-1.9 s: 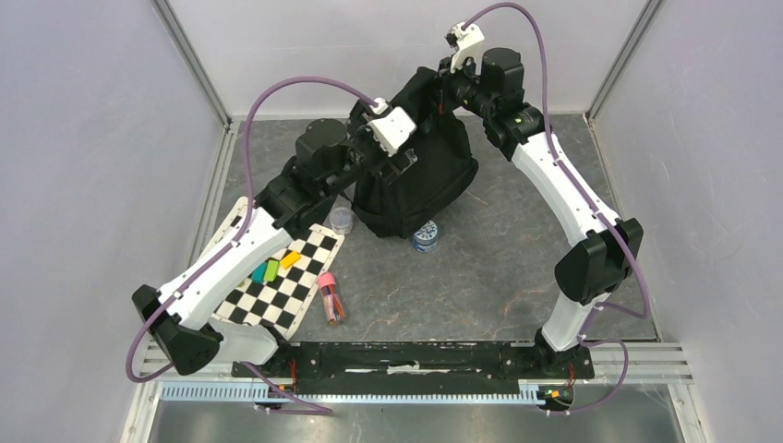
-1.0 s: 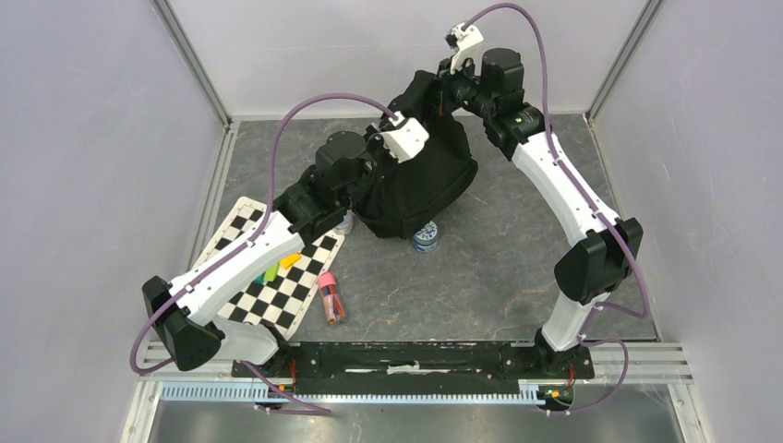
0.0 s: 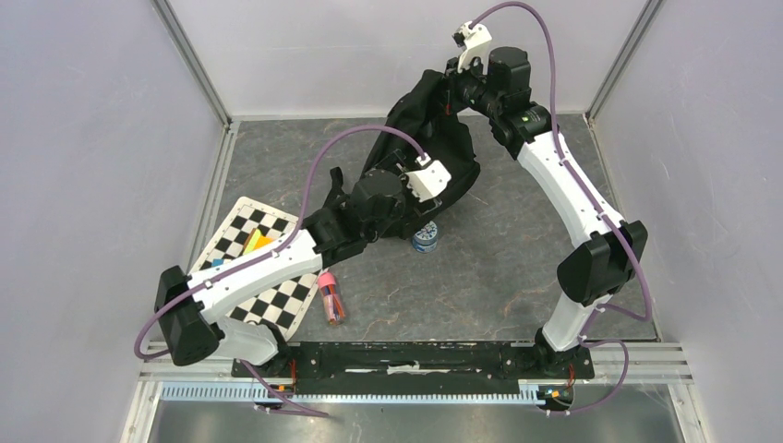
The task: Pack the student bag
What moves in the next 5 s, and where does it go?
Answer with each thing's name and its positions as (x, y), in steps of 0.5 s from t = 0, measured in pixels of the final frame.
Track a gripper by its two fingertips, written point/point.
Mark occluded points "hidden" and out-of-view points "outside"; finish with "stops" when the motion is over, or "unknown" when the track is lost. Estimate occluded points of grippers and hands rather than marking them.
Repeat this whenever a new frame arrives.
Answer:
black backpack: (420, 160) (420, 160) (420, 160) (420, 160) (414, 158) (411, 154) (411, 153) (410, 152) stops
robot's left gripper: (395, 163)/(418, 190) (398, 136)/(425, 166) (390, 130)/(412, 152) (397, 143)/(398, 145) (389, 137)/(389, 137) (384, 133)/(384, 133) (384, 135)/(384, 135) (381, 134)/(381, 134) (371, 129)/(371, 129) (364, 127)/(364, 127) (368, 115)/(395, 142)
robot's right gripper: (431, 87)/(431, 87) (431, 87)/(431, 87) (431, 88)/(431, 88) (430, 89)/(430, 89) (446, 85)/(468, 72) (422, 157)/(437, 133) (393, 152)/(409, 135) (399, 123)/(399, 123) (425, 107)/(425, 107) (432, 107)/(432, 107) (427, 103)/(427, 103)

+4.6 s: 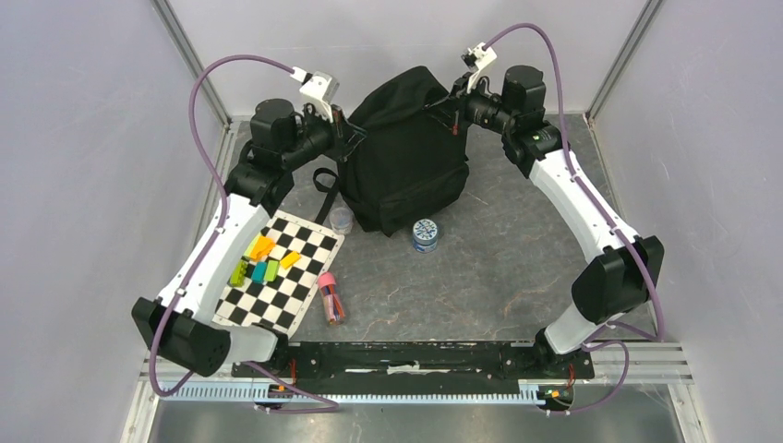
black backpack: (403, 152) (405, 153) (407, 154) (407, 151) (405, 145) (399, 141) (394, 142) (391, 141) (385, 140) stops
robot's left gripper: (361, 129)/(364, 131) (376, 109)/(406, 142) (400, 113)/(421, 148) (401, 112)/(401, 112) (396, 80)/(396, 80) (378, 86)/(378, 86) (377, 64)/(377, 64) (358, 73)/(358, 73) (354, 75)/(354, 75) (357, 94)/(357, 94) (370, 97)/(370, 97)
robot's right gripper: (430, 107)/(430, 107) (427, 102)/(427, 102) (427, 100)/(427, 100) (431, 97)/(431, 97) (462, 78)/(462, 78) (456, 90)/(456, 90) (465, 75)/(465, 75) (460, 124)/(460, 124) (457, 155)/(467, 151) (417, 204)/(431, 191) (398, 179)/(412, 172)

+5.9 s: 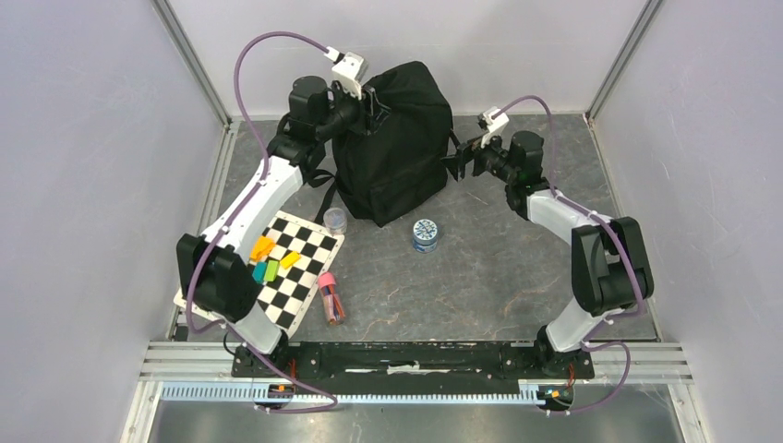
black backpack: (391, 143) (396, 145) (396, 147) (395, 147) (407, 119) (415, 122) (419, 126) stops
robot's left gripper: (376, 102)/(389, 109) (324, 117)/(360, 134) (327, 201)/(358, 205) (344, 200)/(371, 199) (361, 152)/(361, 152) (367, 131)/(367, 131) (374, 142)/(377, 141) (354, 156)/(379, 155) (364, 160)/(389, 161) (369, 163)/(390, 162) (378, 157)/(390, 157)
robot's right gripper: (442, 159)/(465, 143) (436, 156)/(457, 137) (443, 153)/(465, 133) (438, 138)/(447, 126) (447, 112)/(447, 112) (461, 108)/(461, 108) (451, 122)/(461, 118) (456, 147)/(486, 135) (423, 187)/(446, 175) (386, 176)/(406, 169) (389, 171)/(399, 168)

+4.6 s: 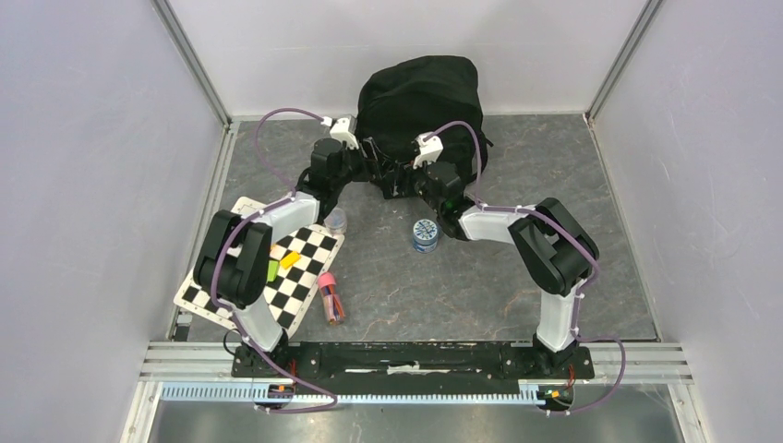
robot's left gripper: (372, 160)/(392, 159) (381, 157)/(385, 157) (383, 156)/(383, 156) (386, 157)/(386, 157) (390, 152)/(418, 171) (405, 150)/(422, 178) (412, 149)/(412, 150) (411, 146)/(412, 146) (411, 145)/(411, 146) (404, 139)/(405, 139) (408, 139)/(408, 139)
robot's right gripper: (387, 172)/(406, 166) (395, 168)/(396, 168) (418, 167)/(418, 167) (480, 168)/(480, 168) (478, 173)/(504, 168) (472, 178)/(502, 171) (461, 188)/(488, 173) (428, 191)/(446, 164) (405, 169)/(418, 138) (410, 194)/(420, 164) (402, 175)/(413, 145)

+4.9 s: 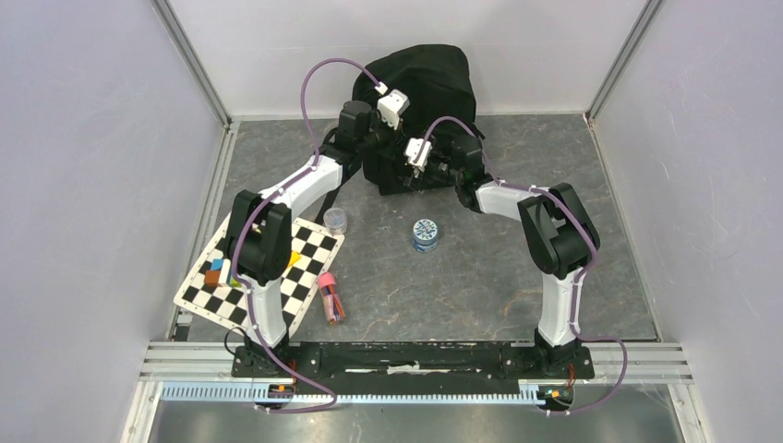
robot's right gripper: (401, 175)/(412, 145) (410, 171)/(422, 143) (432, 167)/(432, 167) (430, 190)/(430, 190) (425, 202)/(444, 180) (423, 228)/(450, 215) (404, 233)/(431, 217) (406, 236)/(433, 220) (415, 232)/(444, 217) (424, 241)/(450, 227) (427, 219)/(447, 206)

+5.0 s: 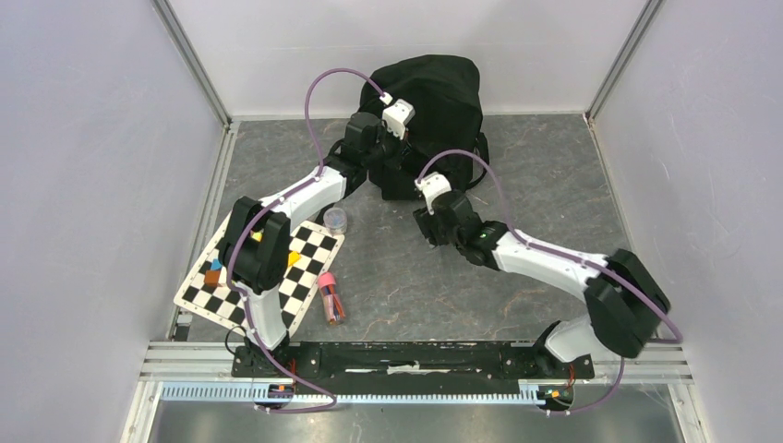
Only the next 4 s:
blue jar with patterned lid: hidden (426, 162) (415, 169) (415, 168) hidden (420, 181) stops
robot's left gripper: (412, 148)/(412, 148) (412, 148)/(412, 148) (412, 148)/(412, 148) (411, 146)/(411, 146) (411, 147)/(411, 147) (411, 147)/(411, 147) (406, 140)/(421, 151) (369, 150)/(395, 168) (278, 212)/(310, 205)
robot's right gripper: (428, 229)/(448, 217) (419, 166)/(442, 153) (411, 168)/(434, 156) (410, 159)/(432, 148) (417, 161)/(442, 151) (416, 154)/(447, 140) (428, 171)/(460, 153) (412, 211)/(441, 191) (339, 285)/(362, 259)

